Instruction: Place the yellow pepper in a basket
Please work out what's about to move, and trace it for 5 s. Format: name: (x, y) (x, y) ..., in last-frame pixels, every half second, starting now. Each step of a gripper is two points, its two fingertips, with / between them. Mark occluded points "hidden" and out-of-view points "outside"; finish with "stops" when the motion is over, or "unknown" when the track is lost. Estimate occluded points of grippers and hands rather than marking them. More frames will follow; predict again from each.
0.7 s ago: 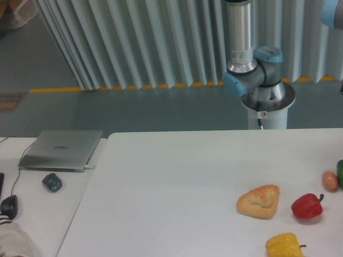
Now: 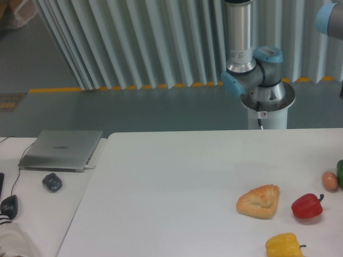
gripper: outside outside outside/(341, 132) outside/(322, 141) (337, 164)/(316, 146) (341, 170)/(318, 151) (312, 207)/(293, 187) (314, 219)/(293, 200) (295, 246)/(278, 224) (289, 253)/(274, 229) (290, 255)/(275, 231)

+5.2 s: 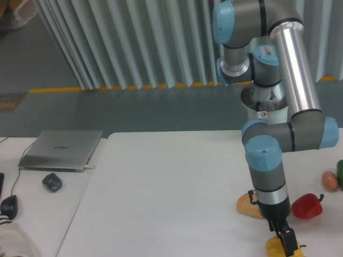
yellow bell pepper: (284, 247) (285, 249) (285, 247) (307, 231) (330, 215) (342, 207) hidden hidden hidden hidden hidden
gripper: (291, 255)/(275, 231) outside/(282, 235) (295, 251)/(287, 241) (298, 240)/(294, 236) outside/(339, 206) outside outside outside outside outside outside

